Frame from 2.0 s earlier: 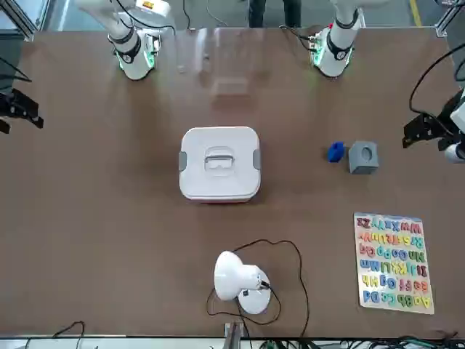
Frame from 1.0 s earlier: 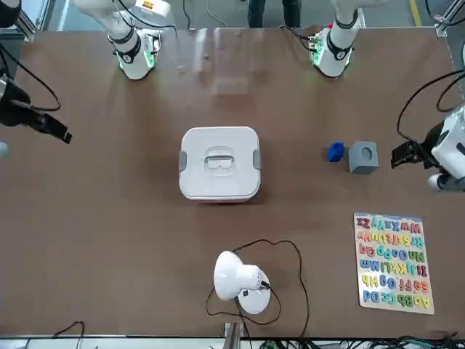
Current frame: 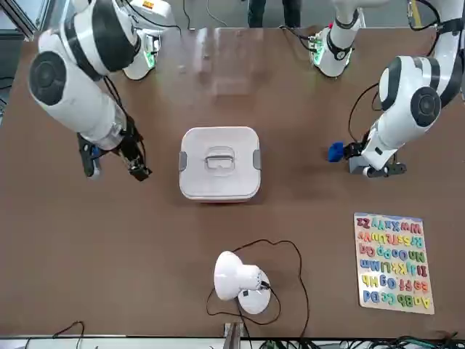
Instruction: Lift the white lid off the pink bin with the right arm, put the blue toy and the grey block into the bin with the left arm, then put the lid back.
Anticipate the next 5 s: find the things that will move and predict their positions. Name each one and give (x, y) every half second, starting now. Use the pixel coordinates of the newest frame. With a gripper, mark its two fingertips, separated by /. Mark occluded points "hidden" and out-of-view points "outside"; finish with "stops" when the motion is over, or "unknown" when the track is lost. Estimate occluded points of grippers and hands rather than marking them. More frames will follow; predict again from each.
white lid: (219, 162) (219, 162) (219, 162) (219, 162) (219, 162) (219, 162) (219, 162) (220, 160) (204, 154) (186, 152) (166, 156)
blue toy: (336, 152) (336, 152) (336, 152) (336, 153) (338, 156) (350, 170) (368, 190) (360, 192) (317, 180) (277, 173) (261, 177)
left gripper: (149, 173)/(141, 180) (185, 172)/(178, 176) (205, 175)/(199, 178) (215, 175)/(211, 174) (220, 171)/(218, 161) (221, 169)/(220, 158) (219, 168)/(219, 161) (217, 164)/(217, 157) (200, 162)/(199, 155) (181, 162)/(180, 155) (161, 163)/(161, 156)
right gripper: (344, 158)/(345, 148) (333, 151)/(338, 145) (330, 150)/(340, 148) (329, 152)/(342, 153) (332, 155)/(344, 156) (344, 166)/(356, 168) (363, 184)/(376, 185) (353, 186)/(368, 187) (310, 174)/(325, 176) (268, 165)/(283, 170) (251, 167)/(267, 173)

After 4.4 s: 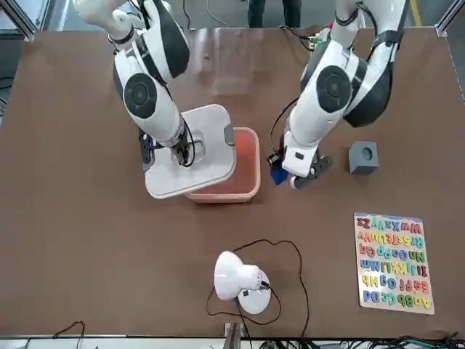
white lid: (190, 151) (170, 155) (150, 159) (131, 164) stops
blue toy: (280, 172) (264, 176) (248, 180) (232, 184) stops
left gripper: (185, 162)/(184, 155) (165, 163)/(165, 156) (145, 164)/(146, 156) (125, 164)/(126, 157) stops
right gripper: (272, 165)/(286, 169) (254, 167)/(270, 172) (236, 169)/(253, 175) (219, 171)/(237, 178) (277, 188)/(290, 185) (329, 189)/(341, 184) (348, 172)/(361, 167) (350, 158)/(363, 156) (351, 154)/(364, 154) stops

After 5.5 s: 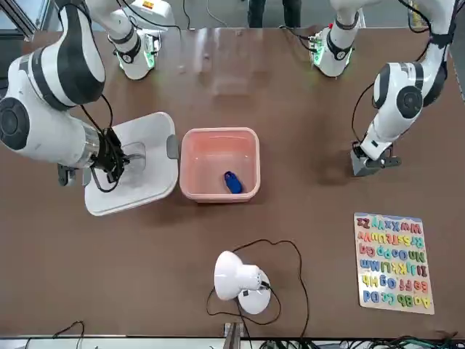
white lid: (131, 164) (131, 164) (131, 164) (131, 164) (131, 164) (136, 161) (144, 158) (164, 154) (189, 156) (207, 156) (215, 157)
grey block: (365, 161) (352, 169) (299, 161) (267, 164) (236, 167) (220, 170) (213, 173) (211, 174) hidden hidden hidden
left gripper: (125, 164)/(126, 157) (125, 164)/(126, 157) (125, 164)/(126, 156) (125, 164)/(126, 156) (125, 164)/(126, 156) (130, 162)/(132, 155) (139, 159)/(140, 152) (159, 156)/(160, 149) (184, 163)/(184, 156) (203, 165)/(203, 157) (211, 166)/(211, 158)
right gripper: (356, 155)/(366, 157) (342, 161)/(355, 164) (288, 151)/(301, 156) (256, 155)/(269, 159) (224, 158)/(238, 163) (239, 174)/(253, 173) (287, 197)/(300, 189) (338, 190)/(349, 179) (384, 155)/(387, 145) (392, 133)/(396, 124) (397, 131)/(400, 121)

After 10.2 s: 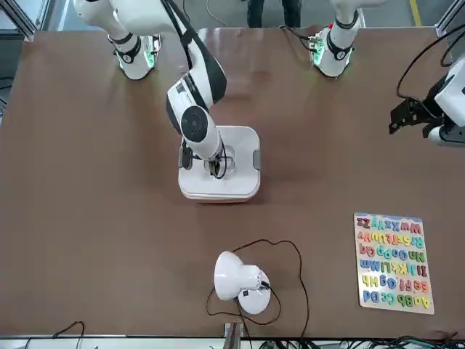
left gripper: (214, 173)/(215, 166) (215, 173)/(216, 165) (217, 174)/(216, 163) (218, 177)/(217, 162) (213, 177)/(211, 165) (198, 171)/(195, 169) (151, 160)/(148, 163) (97, 144)/(94, 149) (52, 125)/(51, 130) (37, 111)/(36, 116) (41, 111)/(39, 116)

